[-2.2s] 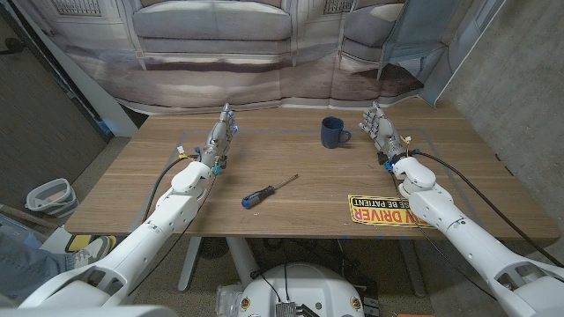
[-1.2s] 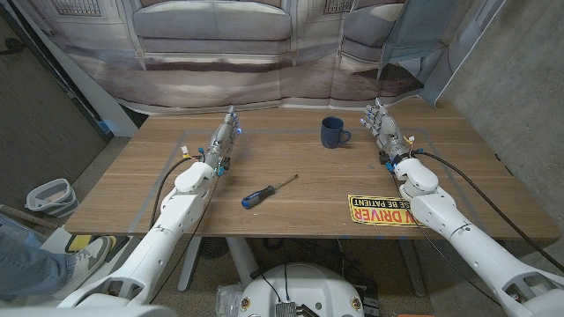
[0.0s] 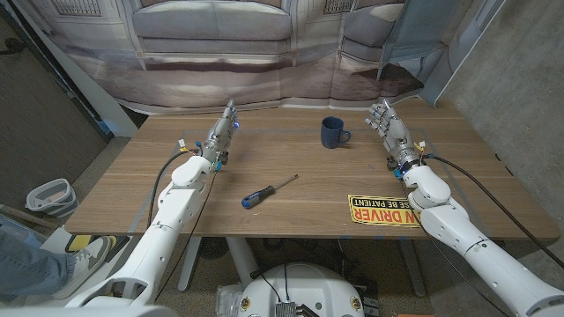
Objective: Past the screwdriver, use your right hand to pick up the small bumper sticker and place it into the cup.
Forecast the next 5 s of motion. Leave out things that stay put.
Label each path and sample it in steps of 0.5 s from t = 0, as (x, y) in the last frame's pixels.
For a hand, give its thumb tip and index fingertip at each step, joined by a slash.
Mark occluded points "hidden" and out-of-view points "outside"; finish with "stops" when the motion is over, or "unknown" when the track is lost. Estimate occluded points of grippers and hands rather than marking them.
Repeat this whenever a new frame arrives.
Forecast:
right robot hand: (388, 108)/(383, 100) (389, 109)/(386, 101) (391, 110)/(389, 102) (388, 113)/(385, 105) (383, 114)/(379, 107) (378, 115)/(375, 108) (374, 117)/(373, 110) (372, 120)/(372, 112) (370, 124)/(372, 115) (370, 129)/(373, 118) (370, 135)/(375, 121)

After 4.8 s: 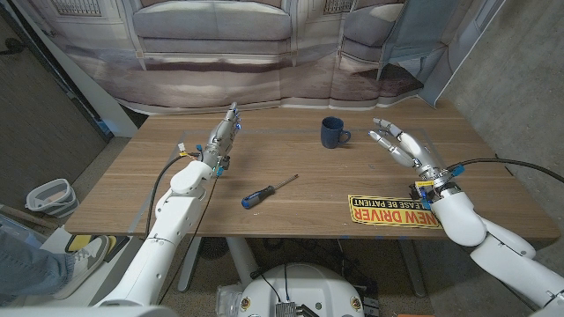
left robot hand: (235, 111)/(235, 102) (234, 110)/(234, 101) (234, 109)/(235, 100) (236, 108)/(236, 100) (238, 107)/(238, 99) (241, 105)/(241, 97) (242, 105)/(242, 97) (244, 106)/(244, 98) (246, 106)/(246, 97) stops
right robot hand: (369, 132)/(374, 120) (371, 138)/(376, 123) (373, 143)/(379, 126) (375, 148)/(381, 130) (377, 153)/(384, 136) (379, 159)/(385, 141) (379, 166)/(385, 147) (379, 173)/(384, 153) (378, 179)/(384, 158) (376, 185)/(382, 163) (375, 190)/(380, 168)

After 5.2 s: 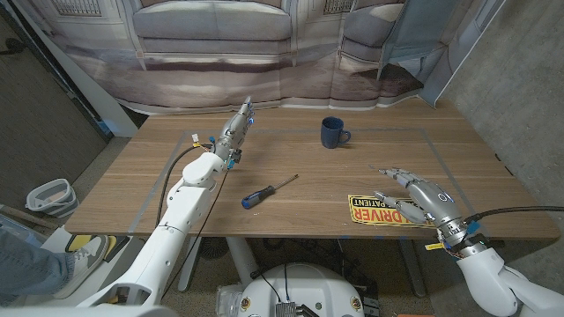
right robot hand: (375, 192)/(379, 170) (373, 197)/(378, 175) (372, 202)/(379, 180) (374, 205)/(380, 183) (376, 207)/(382, 186) (377, 210)/(382, 187) (378, 212)/(384, 186) (379, 216)/(385, 188) (380, 220)/(385, 191) stops

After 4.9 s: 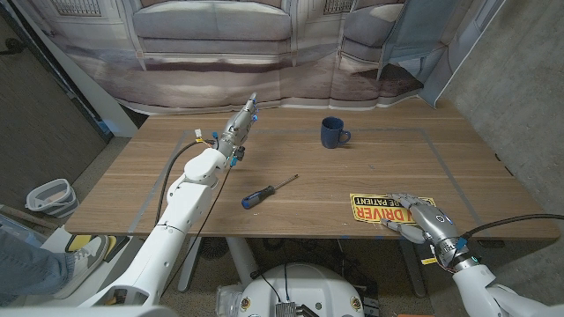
yellow bumper sticker: (396, 210) (397, 210) (395, 208) (394, 206) (394, 205) (393, 205) (392, 205) (395, 202) (397, 199) (396, 195) (395, 189)
right robot hand: (381, 220)/(387, 195) (382, 218)/(386, 195) (385, 215)/(385, 195) (388, 211)/(385, 194) (390, 209)/(384, 193) (390, 207)/(383, 193) (391, 204)/(383, 192) (393, 198)/(385, 189) (396, 194)/(388, 186) (395, 189)/(388, 181) (394, 185)/(387, 177)

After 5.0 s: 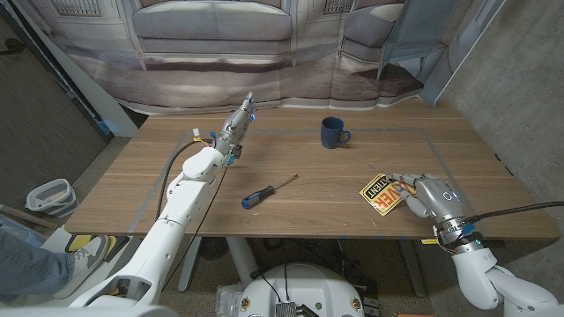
yellow bumper sticker: (395, 189) (396, 184) (398, 179) (400, 173) (398, 169) (394, 163) (390, 156) (385, 150) (380, 145) (376, 140) (371, 135)
left robot hand: (249, 100)/(251, 92) (249, 100)/(251, 91) (249, 100)/(251, 91) (248, 100)/(250, 91) (247, 100)/(249, 91) (245, 100)/(247, 91) (243, 100)/(244, 91) (240, 100)/(241, 91) (237, 100)/(239, 91) stops
right robot hand: (394, 185)/(387, 177) (394, 179)/(387, 173) (395, 174)/(387, 168) (396, 170)/(387, 163) (394, 166)/(385, 159) (391, 161)/(381, 153) (388, 155)/(378, 147) (384, 149)/(374, 141) (380, 144)/(370, 136) (375, 138)/(366, 131) (371, 133)/(362, 126)

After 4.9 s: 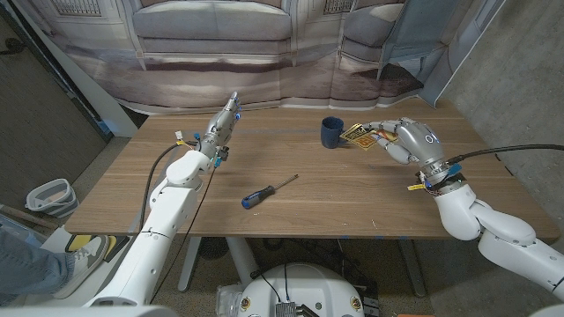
yellow bumper sticker: (372, 136) (368, 133) (363, 129) (358, 125) (353, 122) (349, 118) (347, 116) (345, 113) (341, 111) (337, 110) (332, 109)
right robot hand: (372, 134)/(363, 127) (368, 131)/(358, 124) (363, 127)/(353, 120) (359, 124)/(348, 117) (354, 120)/(344, 113) (350, 116)/(340, 109) (348, 113)/(337, 107) (345, 111)/(334, 104) (341, 108)/(330, 102) (337, 106)/(326, 100) (332, 105)/(322, 99)

